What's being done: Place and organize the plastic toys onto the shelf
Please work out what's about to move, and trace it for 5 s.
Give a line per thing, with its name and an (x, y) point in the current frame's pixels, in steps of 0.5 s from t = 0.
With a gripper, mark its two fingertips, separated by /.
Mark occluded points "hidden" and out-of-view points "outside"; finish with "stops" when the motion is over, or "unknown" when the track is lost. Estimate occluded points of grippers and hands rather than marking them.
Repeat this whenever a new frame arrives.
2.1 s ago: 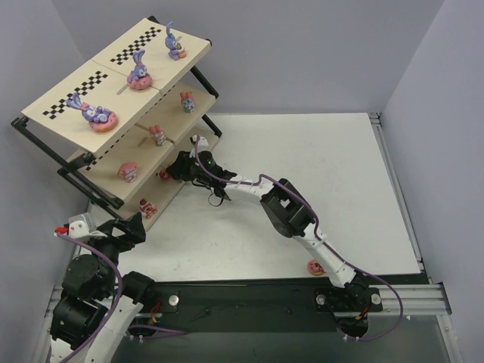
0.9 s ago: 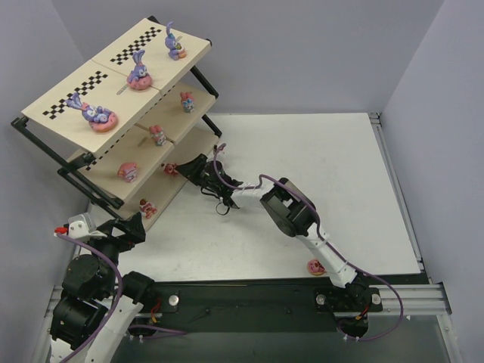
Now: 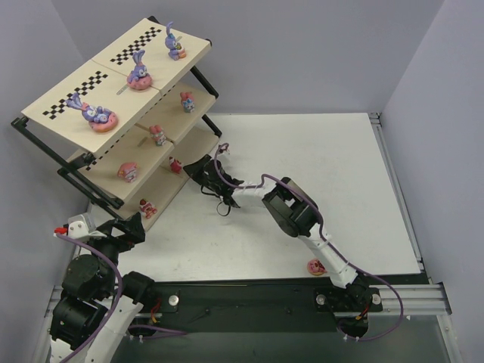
robot's right gripper: (184, 166)/(185, 167) (186, 149)/(187, 149) (183, 156)/(183, 156) (180, 157)/(181, 157) (180, 161)/(180, 161) (182, 164)/(182, 164) (181, 171)/(181, 171) (194, 176)/(196, 177) (228, 199)/(240, 203) (305, 239)/(316, 247) (323, 248)/(334, 256)

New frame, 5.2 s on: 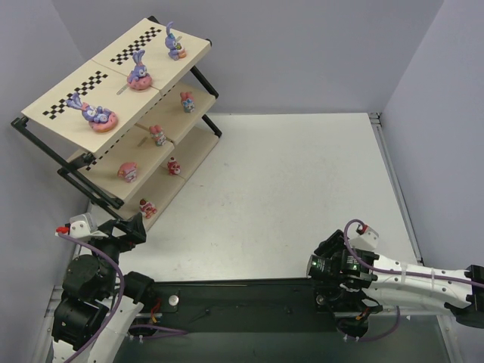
pink strawberry tart toy: hidden hidden (316, 267) (311, 262) (301, 251) (295, 244) (293, 247) hidden hidden hidden hidden
robot's right gripper: (322, 247)/(332, 256) (323, 251)/(334, 259) (318, 252)/(328, 260) (321, 257)/(324, 259) (310, 251)/(311, 251) (269, 219)/(269, 219) (288, 228)/(303, 234) (289, 245)/(303, 249) (293, 244)/(303, 248) (295, 241)/(303, 243) (290, 235)/(297, 237)

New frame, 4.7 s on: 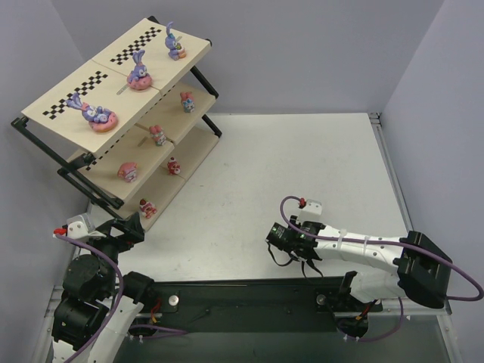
pink strawberry tart toy: hidden hidden hidden (205, 155) (197, 147) hidden hidden hidden hidden hidden (200, 148)
robot's right gripper: (295, 240)/(302, 242) (274, 221)/(281, 222) (217, 171)/(223, 171) (201, 153)/(207, 153) (193, 145)/(199, 145) (192, 145)/(198, 145) (195, 145)/(201, 144) (195, 144)/(201, 143) (195, 143)/(202, 143) (194, 143)/(204, 142) (198, 145)/(207, 144)

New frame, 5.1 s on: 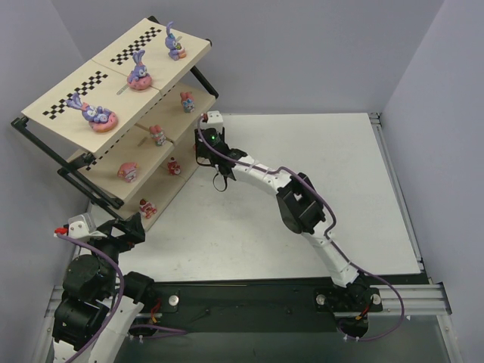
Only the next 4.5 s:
robot's left gripper: (110, 221)/(137, 212) (110, 221)/(137, 212) (110, 221)/(137, 212) (110, 221)/(137, 212) (110, 221)/(137, 212) (110, 221)/(137, 212) (110, 221)/(137, 212) (110, 221)/(138, 212) (96, 224)/(124, 220) (77, 246)/(105, 245)
robot's right gripper: (199, 144)/(208, 143) (199, 155)/(202, 155) (198, 152)/(198, 152) (204, 156)/(204, 156) (205, 160)/(205, 160) (206, 152)/(206, 152) (205, 146)/(205, 146) (219, 158)/(226, 161) (240, 177)/(257, 178) (261, 205)/(281, 204)

